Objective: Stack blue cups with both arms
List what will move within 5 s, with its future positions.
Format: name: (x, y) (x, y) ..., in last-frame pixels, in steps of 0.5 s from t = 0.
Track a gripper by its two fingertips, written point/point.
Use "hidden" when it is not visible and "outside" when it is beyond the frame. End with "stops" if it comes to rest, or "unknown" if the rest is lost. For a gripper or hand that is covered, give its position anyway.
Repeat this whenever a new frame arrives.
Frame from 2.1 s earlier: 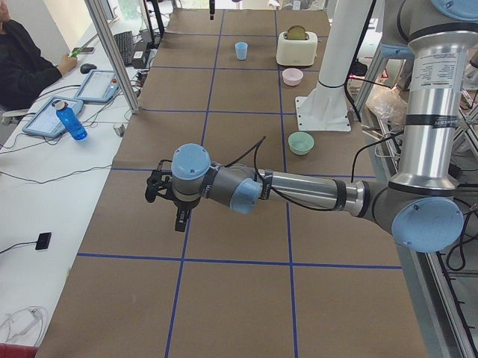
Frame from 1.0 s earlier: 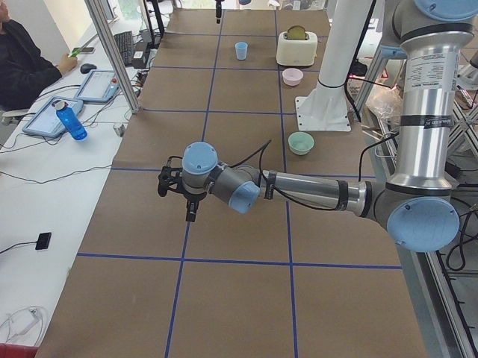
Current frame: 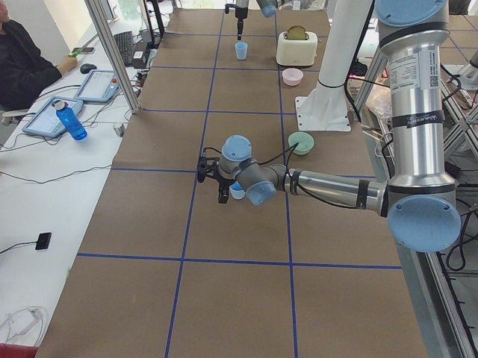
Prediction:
light blue cup: (238, 187) (238, 187) (238, 187) (238, 187) (238, 187) (239, 186) (239, 185) (240, 184) (240, 172) (238, 148) (235, 125)
robot's left gripper: (223, 198)/(224, 177) (229, 197)/(230, 177) (231, 199)/(233, 179) (234, 201)/(236, 182) (236, 202)/(238, 184) (236, 202)/(238, 186) (237, 198)/(238, 191) (238, 192)/(239, 192) (240, 179)/(240, 178) (235, 147)/(235, 147) (234, 129)/(234, 128)

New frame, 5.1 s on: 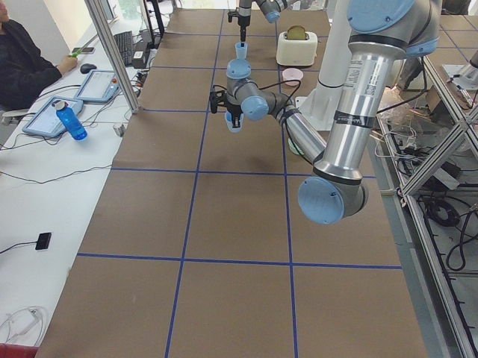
light blue cup: (235, 122) (238, 113) (241, 104) (244, 101) (243, 100) (239, 103) stops
light blue cup: (241, 51) hidden hidden hidden (218, 52) (210, 51) stops
robot's left gripper: (235, 126)/(235, 126) (238, 117)/(238, 117) (242, 110)/(242, 109) (246, 104)/(246, 103) (244, 104)/(244, 104) (239, 108)/(239, 107) (239, 109)/(238, 108) (239, 110)/(239, 110) (240, 111)/(240, 109) (242, 112)/(240, 102) (234, 110)/(234, 96)
robot's right gripper: (243, 47)/(243, 41) (243, 48)/(243, 45) (239, 49)/(239, 48) (230, 49)/(230, 49) (217, 48)/(217, 47) (211, 47)/(211, 46) (210, 46)/(210, 46) (210, 46)/(210, 46) (210, 46)/(210, 46) (210, 46)/(210, 46) (210, 50)/(210, 50)

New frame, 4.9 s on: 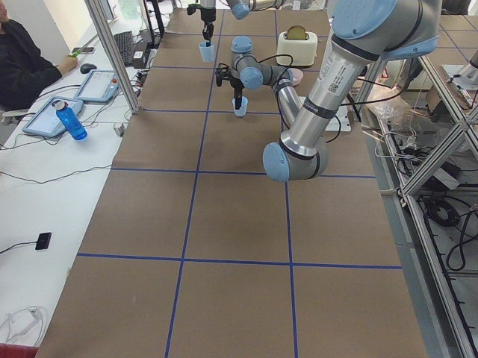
light blue cup: (207, 51) (213, 64) (220, 76) (226, 88) (228, 90) (232, 91) (236, 92) (239, 94) (240, 97) (240, 101) (240, 104)
robot's left gripper: (237, 109)/(236, 96) (214, 122)/(217, 106) (196, 145)/(202, 129) (182, 166)/(190, 148) (182, 180)/(190, 160) (191, 189)/(199, 168) stops
robot's right gripper: (209, 48)/(209, 48) (214, 63)/(215, 62) (222, 76)/(222, 76) (228, 85)/(228, 85) (230, 86)/(230, 86) (234, 86)/(235, 86) (240, 88)/(240, 88) stops

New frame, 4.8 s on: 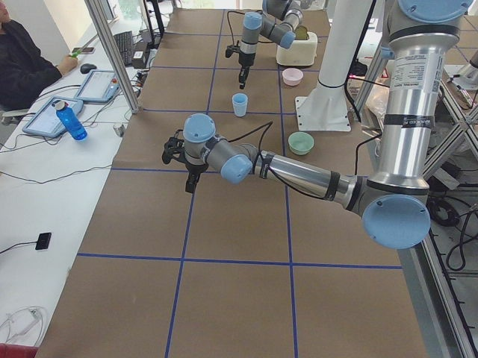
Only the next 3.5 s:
robot's left gripper: (192, 189)/(200, 169) (192, 190)/(200, 169) (189, 192)/(197, 171) (183, 205)/(193, 184) (178, 219)/(189, 196) (177, 233)/(187, 209) (175, 242)/(186, 216) (175, 242)/(186, 216)
robot's right gripper: (242, 89)/(242, 88) (237, 88)/(241, 82) (216, 65)/(220, 58) (202, 37)/(203, 30) (206, 22)/(206, 16) (212, 16)/(212, 10) stops

